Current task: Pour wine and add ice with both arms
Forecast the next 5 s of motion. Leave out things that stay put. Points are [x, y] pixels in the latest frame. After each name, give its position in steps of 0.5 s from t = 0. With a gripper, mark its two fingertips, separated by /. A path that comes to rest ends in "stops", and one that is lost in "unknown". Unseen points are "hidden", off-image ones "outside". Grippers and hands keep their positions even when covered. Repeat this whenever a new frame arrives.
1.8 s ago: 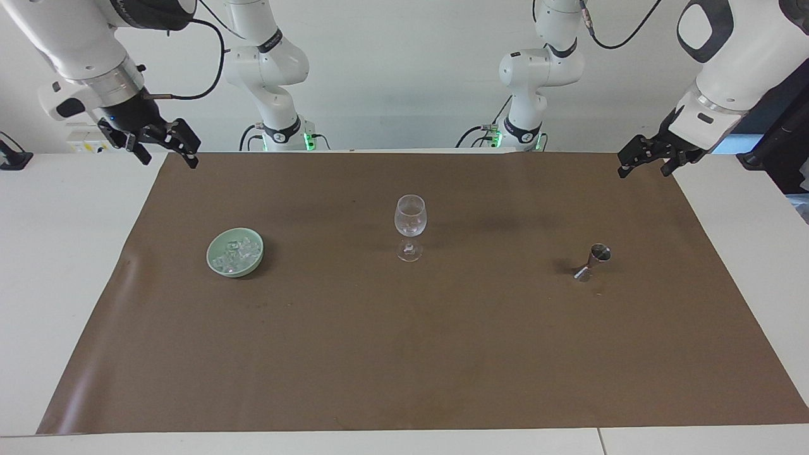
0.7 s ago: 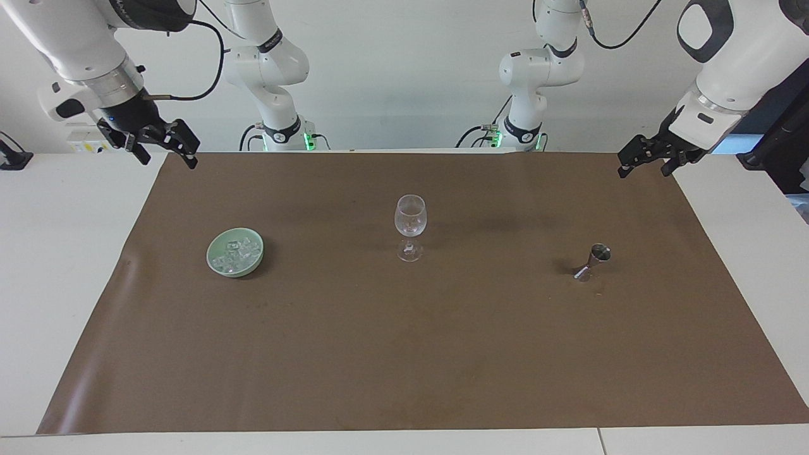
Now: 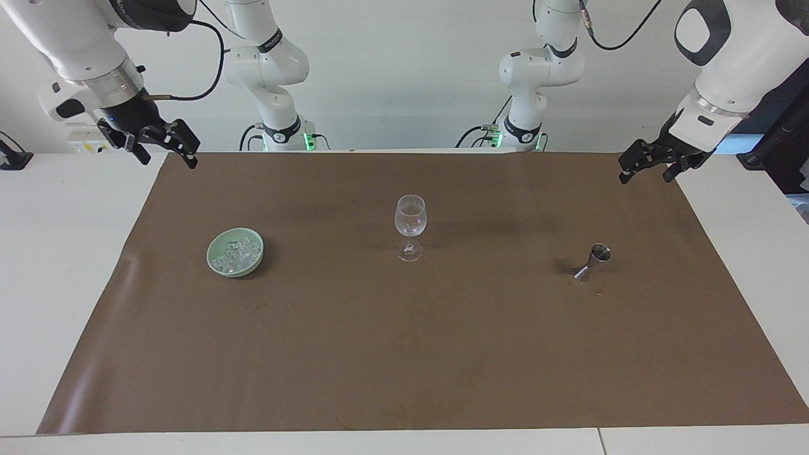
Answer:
robot's left gripper: [625, 180]/[666, 178] [624, 178]/[664, 176] [639, 199]/[670, 188] [657, 242]/[666, 215] [657, 282]/[653, 249] [658, 277]/[646, 243] [667, 289]/[648, 255] [635, 284]/[619, 252] [611, 278]/[591, 249] [610, 275]/[583, 250] [604, 279]/[575, 254]

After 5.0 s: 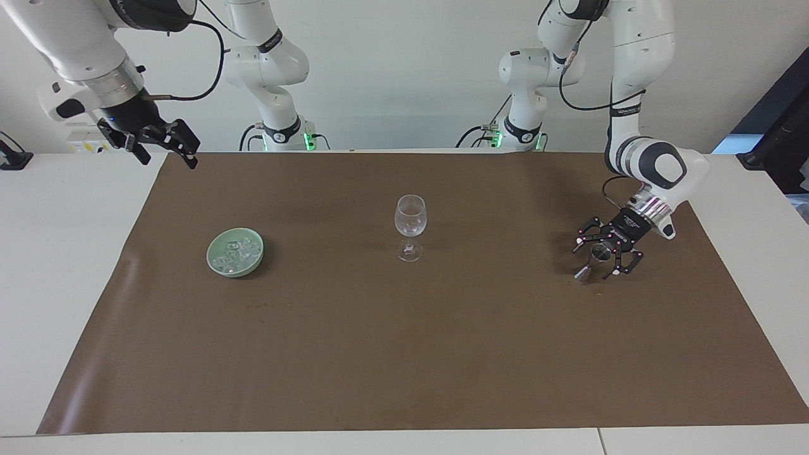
steel jigger: [593, 263] [593, 263] [596, 258] [604, 238] [600, 207] [564, 180] [510, 167] [475, 171] [455, 186] [441, 197] [436, 198]
robot's left gripper: [604, 279]/[575, 254] [594, 274]/[583, 264] [598, 270]/[591, 265] [605, 254]/[597, 249] [606, 225]/[598, 219] [567, 193]/[560, 186] [504, 179]/[500, 171] [471, 182]/[467, 176] [449, 196]/[446, 190] [442, 212]/[439, 205] [435, 209]/[434, 203]

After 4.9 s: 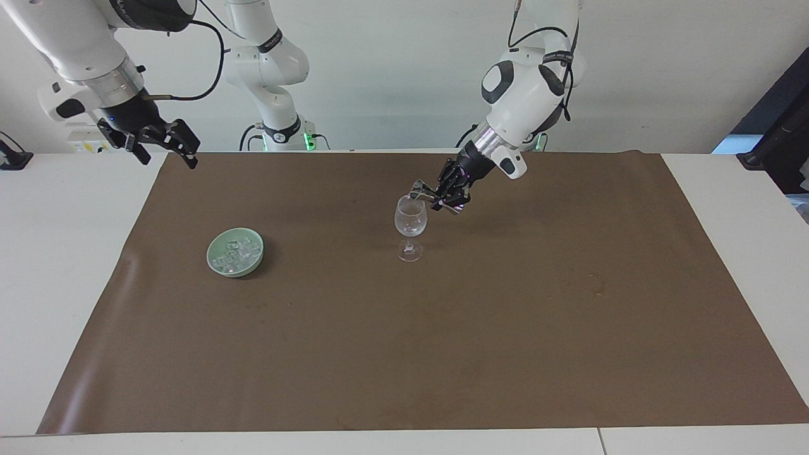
steel jigger: [436, 198] [438, 198] [440, 198] [438, 197] [436, 196] [442, 205] [480, 215] [554, 227] [578, 237] [585, 244] [590, 248]
robot's left gripper: [434, 209]/[433, 203] [439, 210]/[438, 204] [437, 209]/[437, 204] [438, 208]/[439, 203] [436, 208]/[436, 204] [443, 218]/[442, 212] [463, 225]/[461, 218] [554, 241]/[548, 234] [577, 251]/[571, 244] [581, 258]/[575, 251] [583, 262]/[577, 256]
robot's right gripper: [148, 161]/[192, 165] [148, 161]/[192, 165] [148, 161]/[192, 165] [148, 161]/[192, 165] [157, 169]/[201, 172] [175, 200]/[218, 197] [211, 222]/[249, 212] [218, 247]/[243, 237] [227, 248]/[250, 239] [231, 254]/[251, 246] [232, 254]/[252, 246]

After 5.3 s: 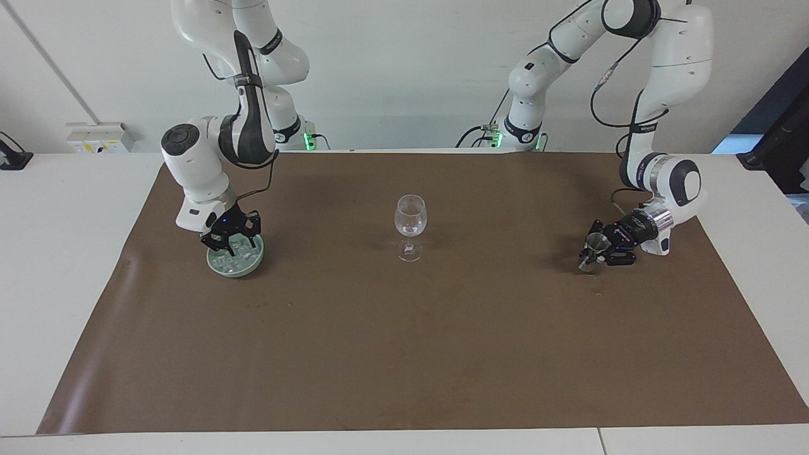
clear ice cube: [245, 249] [245, 249] [245, 249] [245, 249] [245, 249] [245, 249] [245, 249] [244, 243] [277, 224] [348, 198] [400, 190]
robot's left gripper: [588, 263]/[583, 256] [580, 259]/[574, 253] [583, 257]/[573, 248] [596, 257]/[573, 233] [597, 246]/[581, 223] [615, 242]/[612, 221] [638, 248]/[651, 229] [625, 238]/[654, 223] [602, 220]/[638, 209] [616, 200]/[655, 193] [608, 177]/[649, 174]
robot's right gripper: [233, 254]/[253, 246] [234, 254]/[252, 246] [235, 253]/[252, 246] [237, 253]/[252, 246] [240, 252]/[250, 248] [240, 252]/[249, 248] [240, 252]/[249, 248] [235, 246]/[245, 241] [269, 223]/[280, 220] [344, 194]/[355, 192] [411, 189]/[423, 188]

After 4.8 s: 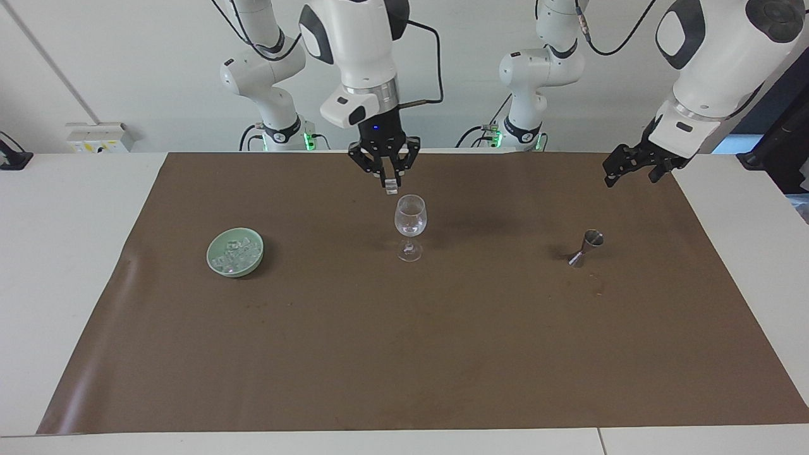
clear ice cube: [391, 186] [413, 196] [407, 196] [409, 196] [412, 212] [411, 223] stops
robot's right gripper: [387, 185]/[399, 184] [410, 196]/[421, 196] [401, 196]/[412, 196] [403, 195]/[414, 195] [406, 197]/[419, 197] [403, 196]/[419, 195] [331, 195]/[358, 197] [219, 167]/[262, 172] [172, 165]/[214, 170] [166, 163]/[210, 166] [164, 165]/[209, 168]

